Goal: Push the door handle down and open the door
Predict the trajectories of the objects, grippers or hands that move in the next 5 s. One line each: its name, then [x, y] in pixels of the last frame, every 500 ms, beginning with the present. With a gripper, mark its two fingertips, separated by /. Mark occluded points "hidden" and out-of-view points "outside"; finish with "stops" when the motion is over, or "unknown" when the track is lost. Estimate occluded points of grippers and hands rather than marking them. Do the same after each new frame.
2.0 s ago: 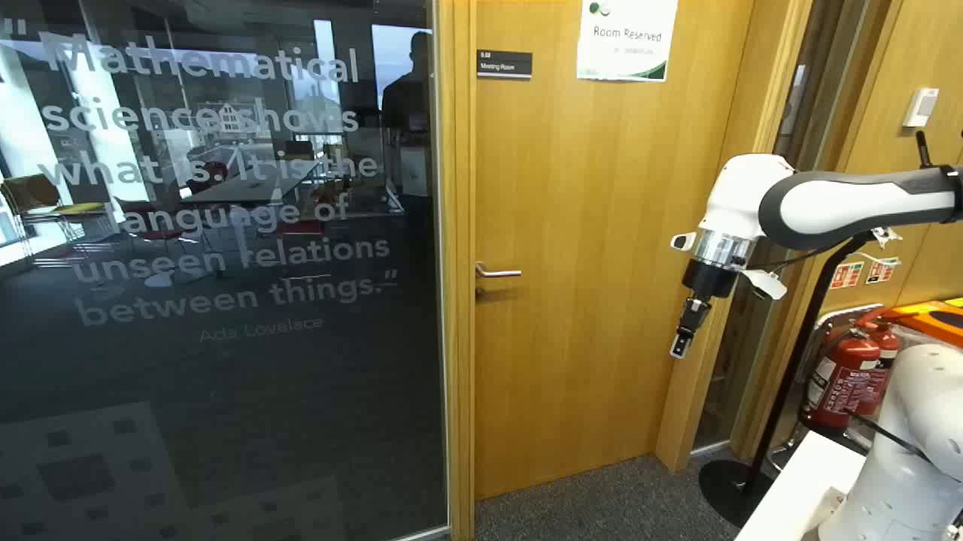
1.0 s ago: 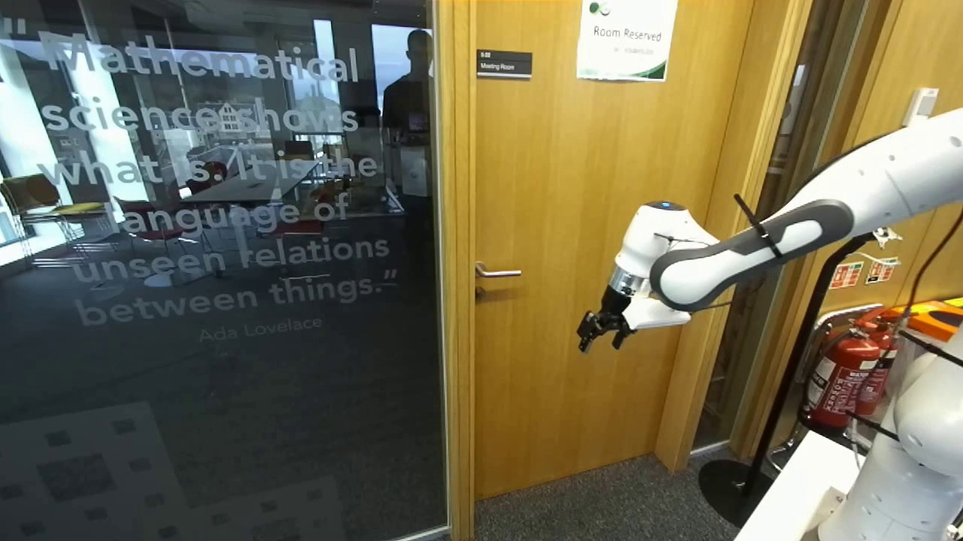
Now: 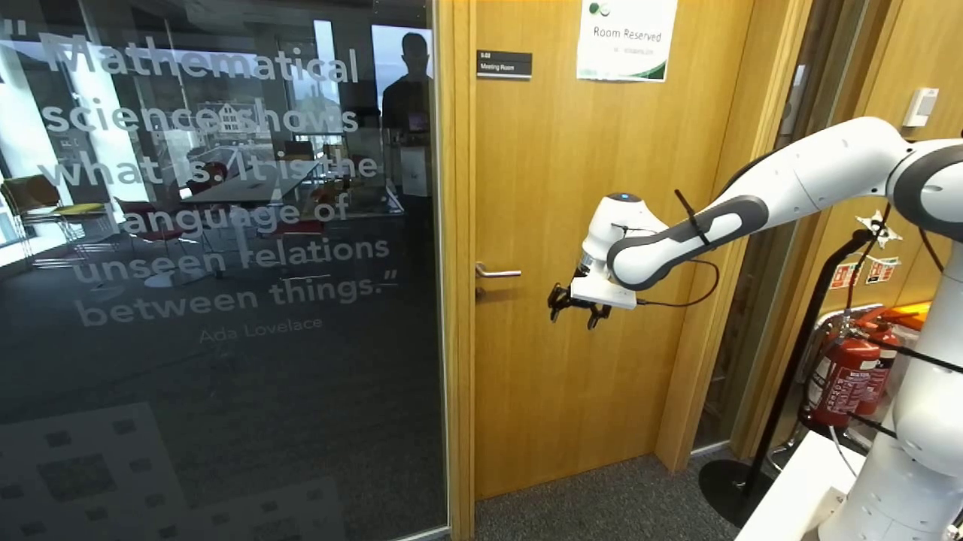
gripper: [587, 326]/[554, 319] [573, 326]/[543, 313] [546, 309]/[524, 292] [531, 281]/[513, 260] [529, 273]/[512, 253] [533, 292]/[516, 272] [529, 296]/[519, 282] [523, 290]/[521, 287] [521, 288]/[521, 288] [519, 293]/[519, 293] [515, 297]/[515, 297]

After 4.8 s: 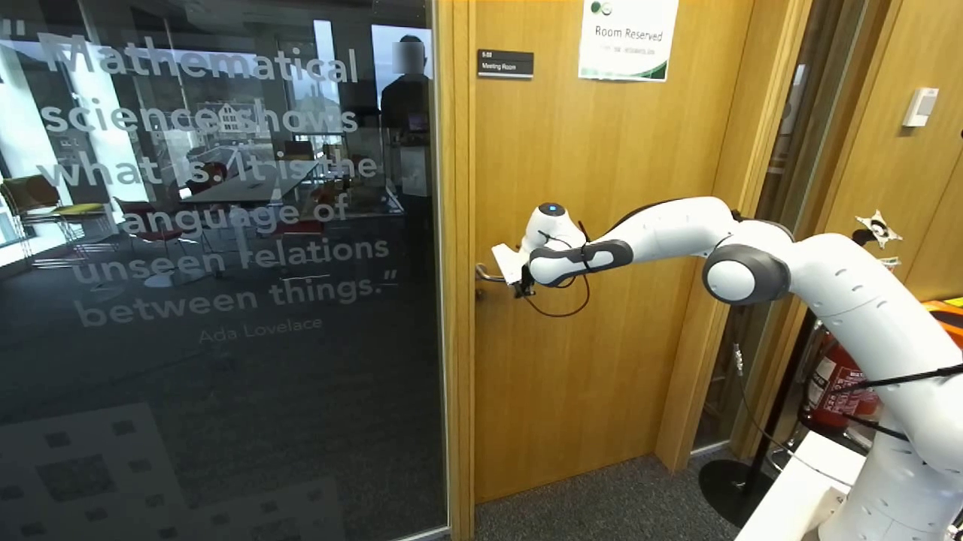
gripper: [516, 296]/[516, 296] [510, 298]/[510, 298] [503, 300]/[503, 300] [501, 302]/[501, 302] [496, 300]/[496, 300] [491, 298]/[491, 298] [490, 298]/[490, 298] [490, 295]/[490, 295] [489, 293]/[489, 293] [493, 297]/[490, 288] [497, 286]/[483, 267]

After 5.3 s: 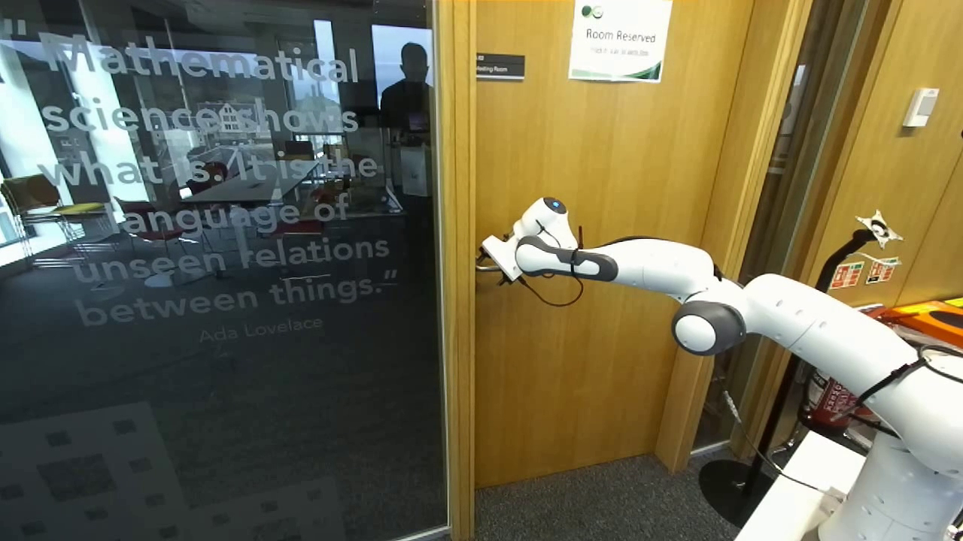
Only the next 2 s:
gripper: [498, 282]/[480, 262] [499, 273]/[479, 254] [499, 271]/[477, 254] [525, 279]/[497, 269] [540, 287]/[512, 281]

